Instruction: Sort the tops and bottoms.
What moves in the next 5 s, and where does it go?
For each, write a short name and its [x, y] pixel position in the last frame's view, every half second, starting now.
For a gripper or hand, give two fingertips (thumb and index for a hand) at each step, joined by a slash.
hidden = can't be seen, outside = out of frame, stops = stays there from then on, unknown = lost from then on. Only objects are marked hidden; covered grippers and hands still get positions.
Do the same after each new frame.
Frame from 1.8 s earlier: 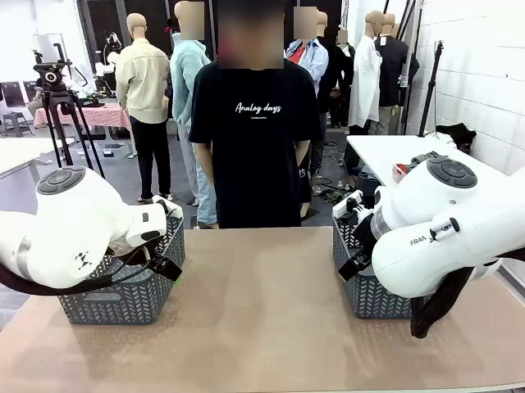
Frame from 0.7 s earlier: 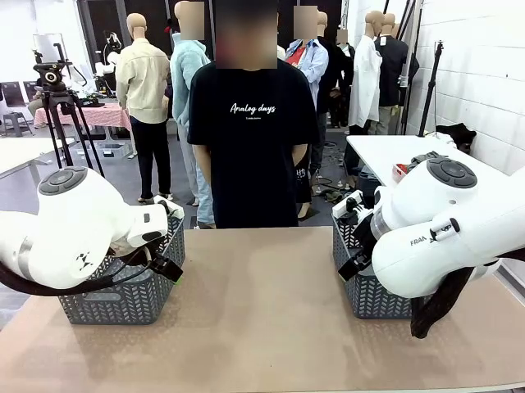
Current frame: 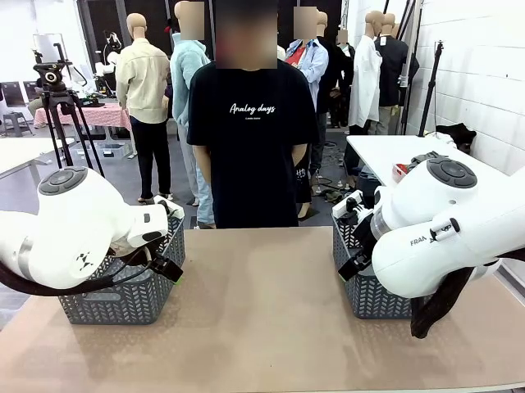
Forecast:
clear plastic basket: [436, 176] [436, 176] [436, 176] [436, 176] [438, 174] [428, 163] [404, 145] [328, 159] [253, 173] [237, 187] [245, 238]
orange garment: [431, 178] [431, 178] [431, 178] [431, 178] [434, 175] [430, 165] [411, 147] [332, 161] [253, 176] [240, 191] [251, 241]
teal garment: hidden hidden hidden hidden hidden [413, 156] [391, 139] [325, 150] [259, 160] [253, 185] hidden
gray garment: [433, 164] [433, 164] [433, 164] [433, 164] [436, 161] [423, 148] [397, 124] [329, 137] [260, 149] [256, 176] hidden
hand on the left: outside outside [223, 236]/[217, 246] [236, 236]/[231, 246] [253, 234]/[249, 245] [290, 201]/[285, 212] [321, 149]/[326, 155] [269, 147]/[269, 160] [217, 146]/[212, 166] [213, 143]/[205, 164] [241, 182]/[244, 193]
hand on the right: outside outside [379, 188]/[381, 196] [394, 175]/[394, 184] [407, 165]/[403, 175] [396, 146]/[392, 157] [371, 126]/[369, 138] [339, 143]/[339, 156] [308, 160]/[308, 175] [273, 152]/[272, 182] [276, 214]/[266, 237]
robot's left gripper: [177, 280]/[151, 265] [177, 280]/[151, 265] [177, 280]/[151, 265] [177, 280]/[151, 265] [177, 280]/[151, 265] [177, 280]/[151, 265] [177, 280]/[151, 265] [175, 274]/[148, 259] [163, 258]/[136, 244] [134, 238]/[110, 225] [127, 238]/[102, 225]
robot's right gripper: [369, 258]/[344, 277] [369, 258]/[344, 277] [369, 258]/[344, 277] [369, 258]/[344, 277] [369, 258]/[344, 277] [369, 258]/[344, 277] [369, 258]/[344, 277] [368, 255]/[343, 274] [376, 229]/[348, 245] [410, 217]/[380, 226] [413, 218]/[384, 227]

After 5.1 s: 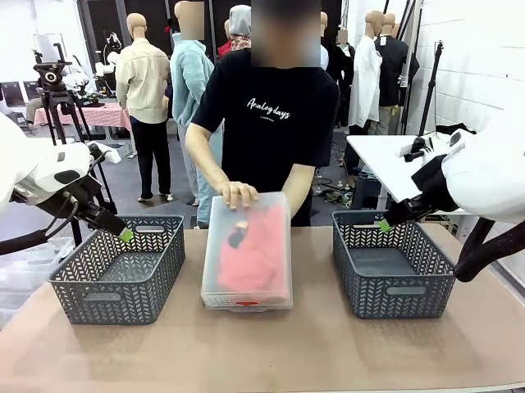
clear plastic basket: [248, 251] [248, 246] [235, 217] [224, 158] [271, 102] [399, 145] [435, 168] stops
orange garment: [253, 254] [252, 254] [261, 262] stops
hand on the left: [249, 192]/[257, 199] [247, 179]/[249, 193] [223, 150]/[218, 160] [207, 106]/[201, 120] [221, 84]/[227, 97] [336, 124]/[349, 136] [340, 143]/[346, 147] [294, 205]/[291, 212] [249, 224]/[243, 236] [251, 223]/[246, 235] [244, 225]/[240, 237]
hand on the right: [278, 228]/[264, 247] [278, 228]/[264, 246] [300, 219]/[281, 233] [305, 220]/[283, 229] [330, 122]/[322, 154] [381, 134]/[381, 145] [407, 162]/[406, 176] [397, 168]/[391, 179] [376, 205]/[366, 212] [345, 223]/[349, 233] [335, 223]/[338, 234]

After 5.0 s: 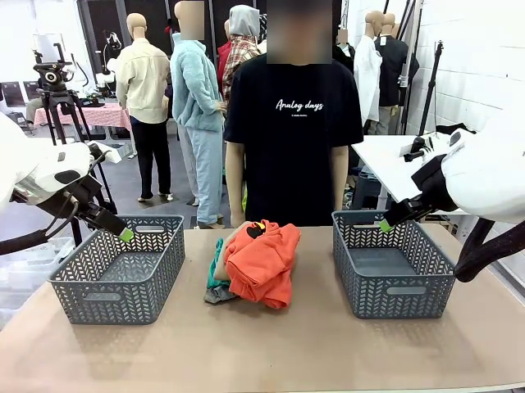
hand on the left: [244, 225]/[240, 237] [246, 225]/[241, 237] [251, 224]/[246, 237] [250, 224]/[245, 237] [240, 227]/[235, 238] [238, 228]/[233, 239] [248, 226]/[243, 237] [267, 224]/[262, 236] outside outside outside
hand on the right: [335, 223]/[338, 234] [338, 223]/[341, 234] [344, 223]/[348, 234] [343, 223]/[347, 234] [332, 223]/[336, 234] [330, 223]/[333, 234] [341, 223]/[345, 233] [351, 223]/[356, 231] stops
robot's left gripper: [128, 237]/[103, 225] [128, 237]/[103, 225] [128, 237]/[103, 225] [128, 237]/[103, 225] [128, 237]/[103, 225] [150, 223]/[125, 209] [229, 227]/[205, 212] [262, 241]/[238, 226] [263, 243]/[238, 230] [260, 253]/[242, 243] [255, 250]/[248, 246]

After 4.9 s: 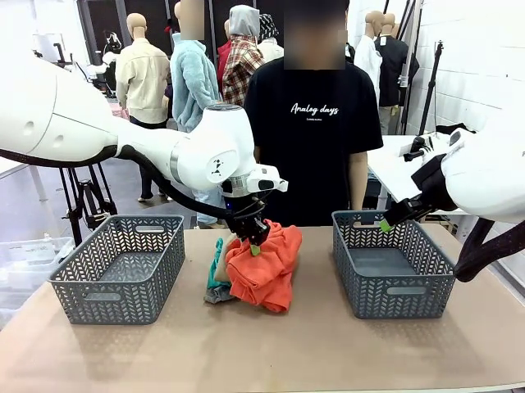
orange garment: [263, 265] [258, 231] [252, 197] [250, 180] [251, 174] stops
hand on the left: outside outside outside outside [260, 225]/[254, 237] [257, 225]/[251, 236] [240, 224]/[233, 235] [172, 199]/[165, 207] [133, 168]/[126, 180] [137, 178]/[131, 199] [137, 182]/[132, 202]
robot's left gripper: [256, 251]/[247, 246] [255, 246]/[251, 244] [248, 183]/[243, 181] [247, 137]/[242, 135] [248, 144]/[243, 141] stops

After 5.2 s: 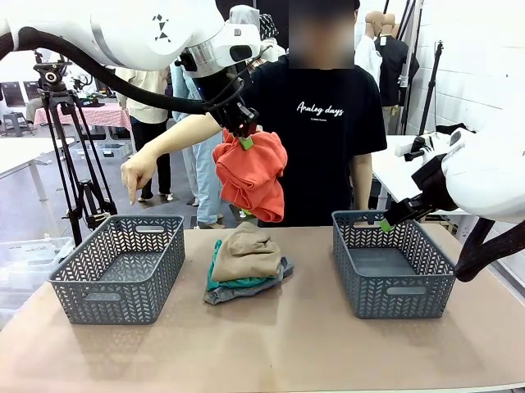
orange garment: [251, 173] [191, 179] [132, 195] [115, 219] [126, 242] [131, 263] [124, 268] stops
hand on the left: [138, 183]/[132, 204] [133, 179]/[127, 198] [133, 166]/[127, 182] [169, 177]/[163, 191] [227, 207]/[222, 219] [260, 226]/[255, 237] stops
robot's left gripper: [247, 144]/[242, 142] [194, 149]/[189, 147] [131, 167]/[126, 165] [102, 199]/[96, 197] [124, 228]/[119, 227] [140, 237]/[126, 234] [146, 235]/[118, 230] [147, 235]/[116, 228] [147, 235]/[116, 228] [137, 206]/[105, 195] [108, 194]/[81, 177]

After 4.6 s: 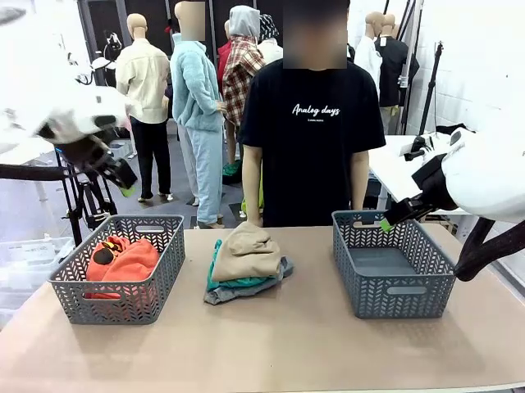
beige garment: [247, 254] [247, 254] [247, 254] [247, 254] [247, 254] [247, 255] [247, 256] [248, 250] [248, 242] [249, 233] [252, 193]
robot's left gripper: [130, 196]/[98, 182] [104, 200]/[81, 184] [99, 211]/[79, 193] stops
robot's right gripper: [414, 217]/[385, 226] [414, 217]/[385, 226] [409, 212]/[380, 222] [333, 167]/[309, 181] [277, 206]/[261, 222] [266, 223]/[252, 240] [261, 240]/[246, 256] [257, 245]/[247, 257] [255, 246]/[252, 250] [254, 224]/[251, 227] [258, 161]/[254, 164]

